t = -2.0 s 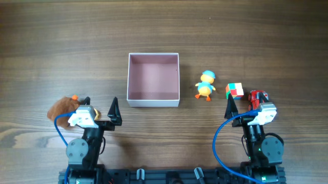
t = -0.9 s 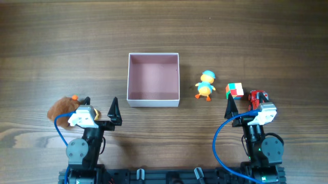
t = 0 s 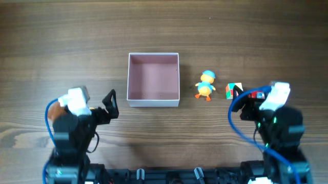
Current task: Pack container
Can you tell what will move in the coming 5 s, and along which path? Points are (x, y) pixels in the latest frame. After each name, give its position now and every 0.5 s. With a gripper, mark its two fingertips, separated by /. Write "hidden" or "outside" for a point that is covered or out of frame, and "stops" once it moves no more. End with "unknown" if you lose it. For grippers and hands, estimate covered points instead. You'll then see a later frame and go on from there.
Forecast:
white box with pink interior: (154, 80) (154, 80) (154, 80) (154, 80) (154, 80) (154, 80) (154, 80) (154, 80) (161, 79) (165, 78) (166, 78)
red toy truck: (259, 103) (259, 103) (259, 103) (259, 103) (257, 101) (247, 58) (163, 67) (171, 70) (177, 70) (179, 72) (178, 73)
robot's left gripper: (88, 95)/(113, 91) (90, 100)/(115, 94) (90, 100)/(115, 94) (90, 100)/(115, 94) (90, 100)/(115, 94) (90, 100)/(115, 94) (90, 100)/(115, 94) (63, 102)/(91, 92) stops
robot's right gripper: (236, 87)/(263, 91) (246, 86)/(274, 96) (251, 91)/(276, 98) (249, 98)/(267, 103) (254, 99)/(263, 102) (239, 55)/(250, 57) (160, 67)/(170, 67) (168, 68)/(178, 68) (174, 68)/(184, 69) (172, 66)/(190, 68) (193, 53)/(220, 58)

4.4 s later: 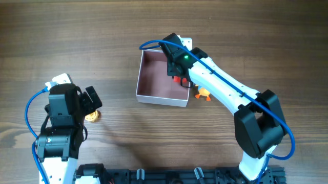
multicoloured puzzle cube: hidden hidden (234, 91) (234, 91) (234, 87) (209, 77) (150, 63) hidden hidden hidden hidden
robot's right gripper: (174, 67)/(189, 67) (172, 64)/(197, 65) (233, 81)/(258, 87) (224, 91)/(245, 93) (229, 92)/(240, 93) (198, 47)/(211, 48) (145, 62)/(156, 63) (156, 71)/(167, 72) (166, 71)/(177, 72) (162, 67)/(179, 67) (161, 56)/(161, 56)

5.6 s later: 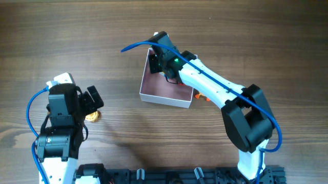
robot's right gripper: (156, 61)/(156, 61) (167, 63)/(168, 63) (160, 62)/(160, 62) (160, 64)/(161, 64) (161, 66)/(161, 66) (209, 46)/(211, 46) (200, 62)/(201, 62) (189, 55)/(193, 55) (204, 74)/(225, 81) (201, 86)/(214, 90) (208, 85)/(208, 85)

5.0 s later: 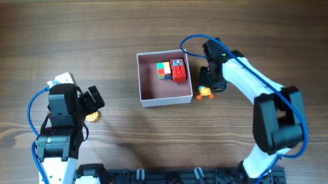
yellow toy duck with blue cap: (207, 84) (170, 65) (154, 64) (151, 71) (149, 77) (149, 80) stops
robot's left gripper: (67, 100)/(94, 90) (67, 100)/(94, 90) (67, 100)/(95, 90) (67, 100)/(95, 90) (67, 100)/(95, 90) (67, 100)/(95, 90) (47, 102)/(78, 90) (47, 99)/(76, 94) (44, 103)/(71, 102) (50, 111)/(75, 109) (62, 110)/(66, 110)
robot's right gripper: (208, 85)/(208, 85) (160, 50)/(161, 50) (153, 67)/(153, 67) (146, 72)/(151, 72) (138, 71)/(160, 72) (170, 56)/(197, 58) (243, 71)/(271, 84) (234, 80)/(262, 90) stops

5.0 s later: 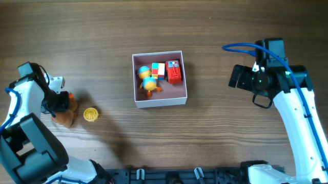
brown plush animal: (65, 110) (84, 86) (130, 80) (157, 87) (158, 90) (159, 90) (161, 89) (157, 88) (158, 92) stops
robot's left gripper: (62, 110)/(66, 110) (65, 93)/(67, 92) (141, 73)/(142, 74) (153, 84)/(158, 88) (144, 71)/(162, 88) (150, 86)/(163, 94) (156, 96)/(158, 97) (142, 91)/(155, 97) (106, 79)/(135, 83) (77, 108)/(99, 95) (82, 115)/(103, 103)

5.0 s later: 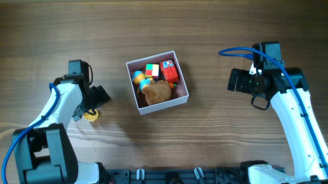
white box with pink interior: (157, 82) (157, 82) (157, 82) (157, 82) (157, 82) (157, 82) (157, 82) (157, 82) (154, 83) (150, 85) (150, 85)
red toy truck: (169, 72) (169, 72) (169, 72) (169, 72) (169, 72) (169, 72) (169, 72) (169, 72) (168, 74) (167, 78) (167, 78)
brown plush animal: (158, 92) (158, 92) (158, 92) (158, 92) (158, 92) (158, 92) (158, 92) (158, 91) (155, 92) (149, 94) (149, 94)
small yellow round toy: (91, 114) (94, 113) (97, 110) (104, 104) (133, 102) hidden hidden hidden hidden (131, 100) (131, 100)
robot's left gripper: (82, 115)/(103, 103) (87, 118)/(105, 107) (93, 115)/(100, 110) (98, 90)/(108, 86) (138, 95)/(148, 96) (138, 99)/(148, 100) (137, 97)/(149, 99) (132, 99)/(151, 102) (112, 101)/(128, 103) (108, 90)/(131, 91) (75, 67)/(104, 57)
robot's right gripper: (232, 82)/(260, 89) (232, 85)/(260, 92) (232, 85)/(260, 92) (232, 85)/(260, 92) (232, 85)/(260, 92) (232, 85)/(260, 92) (232, 85)/(260, 92) (232, 85)/(260, 92) (232, 86)/(260, 92) (231, 81)/(258, 87) (226, 33)/(253, 37)

